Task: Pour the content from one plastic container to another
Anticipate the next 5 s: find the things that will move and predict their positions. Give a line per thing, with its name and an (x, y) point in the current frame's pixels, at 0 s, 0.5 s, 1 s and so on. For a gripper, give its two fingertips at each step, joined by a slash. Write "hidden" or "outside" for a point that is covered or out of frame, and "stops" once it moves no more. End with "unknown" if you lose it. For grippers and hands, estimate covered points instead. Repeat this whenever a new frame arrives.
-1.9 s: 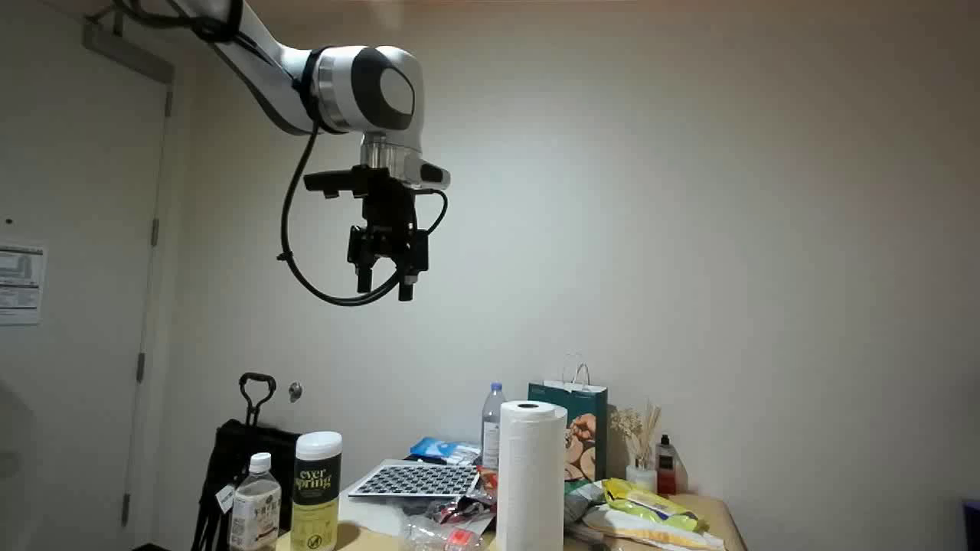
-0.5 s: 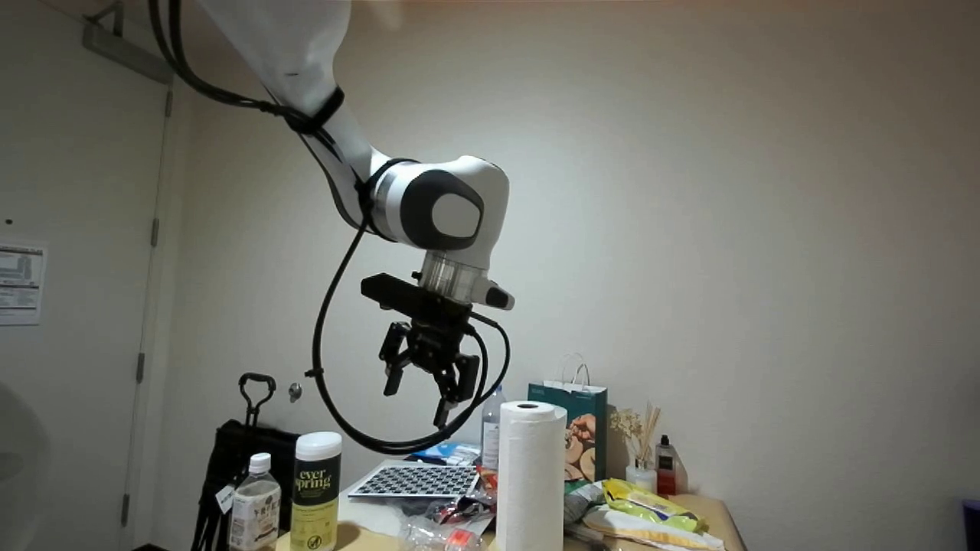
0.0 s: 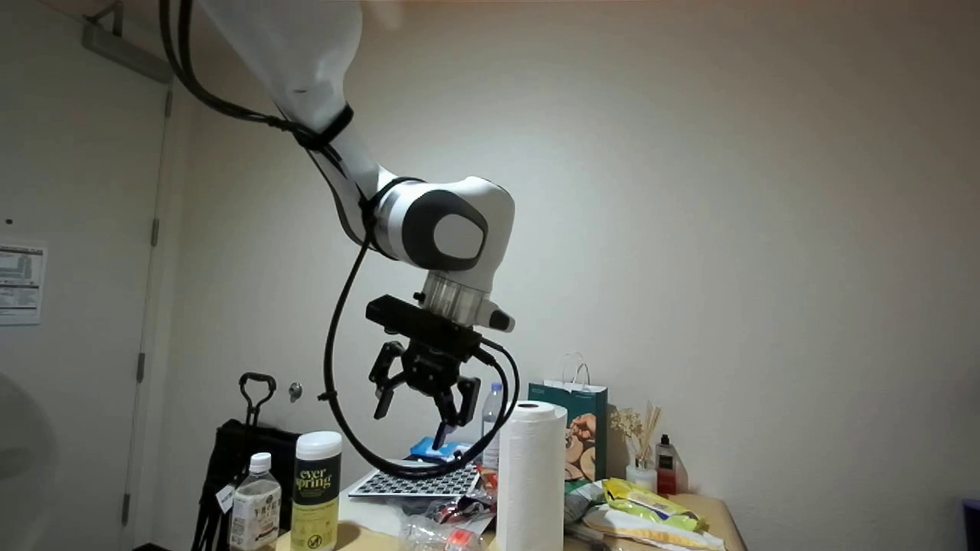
gripper: (434, 447)/(382, 420) outside/(403, 515) outside/(412, 533) outside outside outside outside outside outside outside (563, 517)/(559, 517)

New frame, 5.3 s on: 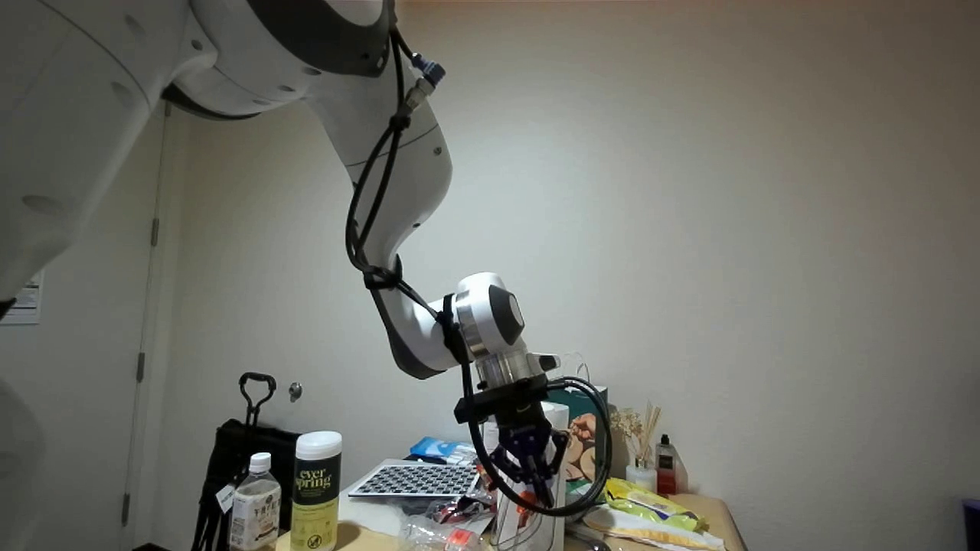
clear plastic container: (525, 525) (504, 516) (479, 513) (458, 510) (461, 511) (475, 504) (485, 497) (479, 473) (473, 452) (463, 439) (460, 413)
small red-orange pieces: (527, 505) (502, 494) (482, 488) (467, 484) (464, 487) (475, 482) (484, 478) (479, 458) (472, 442) (461, 455) (457, 450)
gripper: (551, 507)/(547, 508) (530, 495)/(526, 496) (507, 494)/(504, 494) (481, 489)/(478, 489) (485, 490)/(482, 491) (504, 478)/(501, 478) (509, 477)/(506, 478) (498, 455)/(495, 456) (492, 425)/(489, 426) (487, 427)/(484, 428) (474, 419)/(472, 419)

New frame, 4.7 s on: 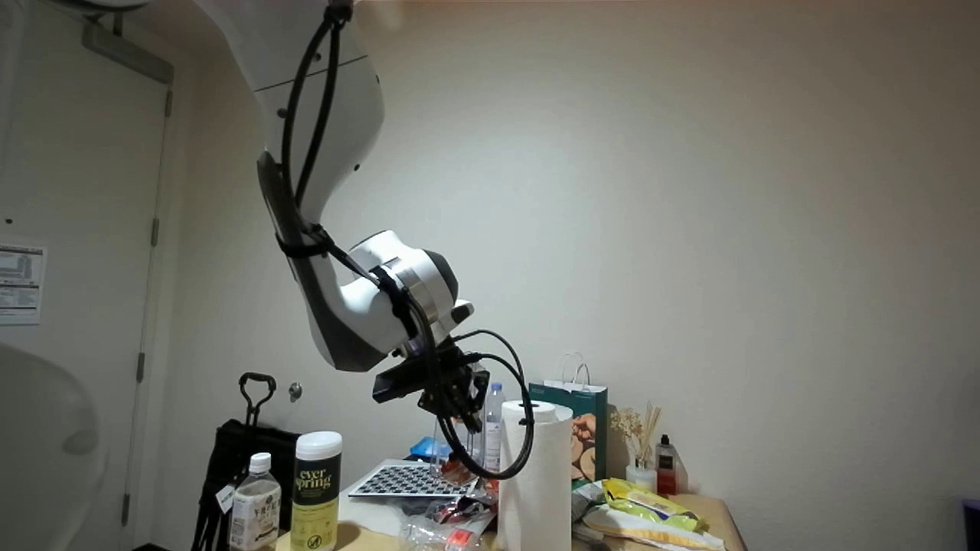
clear plastic container: (458, 435) (461, 402) (444, 402) (427, 405) (408, 412) (409, 443) (390, 447) (349, 433) (344, 443) (359, 464) (391, 490)
small red-orange pieces: (455, 467) (458, 441) (442, 434) (426, 428) (408, 427) (407, 454) (388, 459) (350, 446) (347, 456) (362, 478) (396, 503)
gripper: (479, 429)/(476, 430) (477, 405)/(475, 406) (470, 403)/(467, 405) (434, 394)/(431, 396) (427, 398)/(424, 399) (421, 421)/(418, 423) (418, 433)/(415, 435) (347, 404)/(344, 406) (344, 414)/(341, 415) (390, 449)/(387, 451) (404, 458)/(402, 461)

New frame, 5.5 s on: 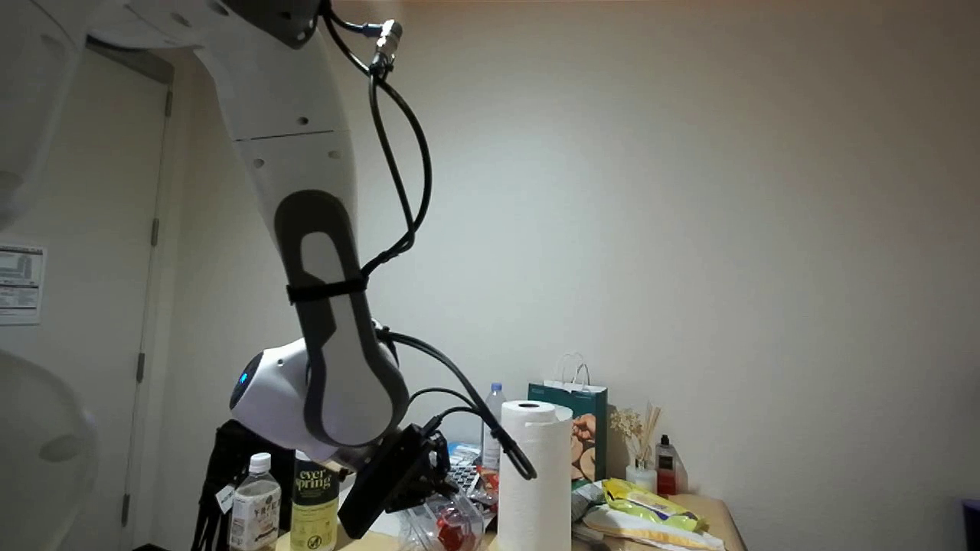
clear plastic container: (441, 522) (437, 526) (439, 522) (437, 514) (431, 503) (421, 495) (414, 490) (412, 489) (433, 517) (452, 539) hidden
small red-orange pieces: (450, 533) (448, 538) (452, 535) (451, 527) (447, 516) (437, 510) (430, 508) hidden hidden hidden hidden
gripper: (453, 489)/(451, 492) (441, 496)/(439, 499) (448, 486)/(446, 489) (447, 483)/(446, 486) (435, 463)/(435, 467) (416, 460)/(416, 463) (414, 459)/(414, 463) (408, 447)/(408, 451) (425, 487)/(424, 490) (478, 499)/(476, 503) outside

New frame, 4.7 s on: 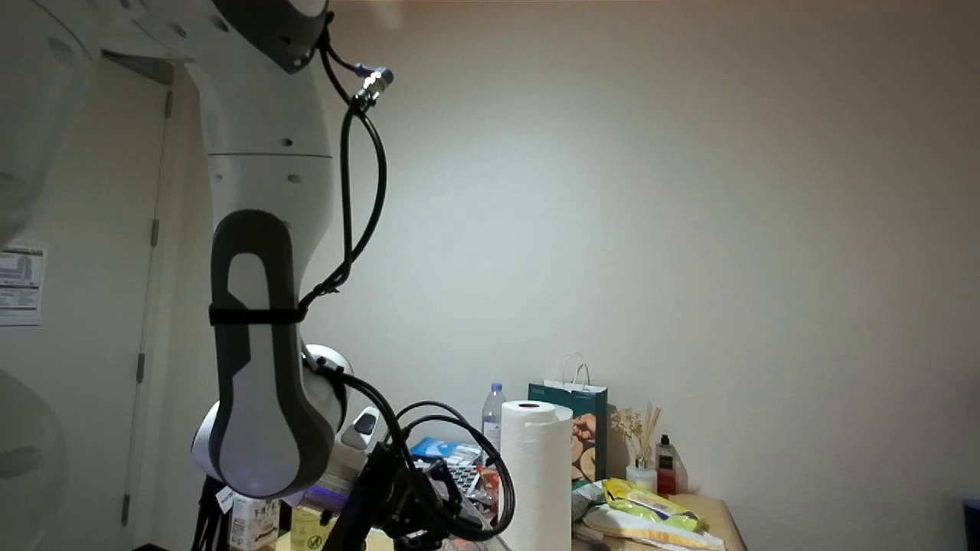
gripper: (478, 523)/(477, 527) outside outside outside outside outside outside outside outside outside outside

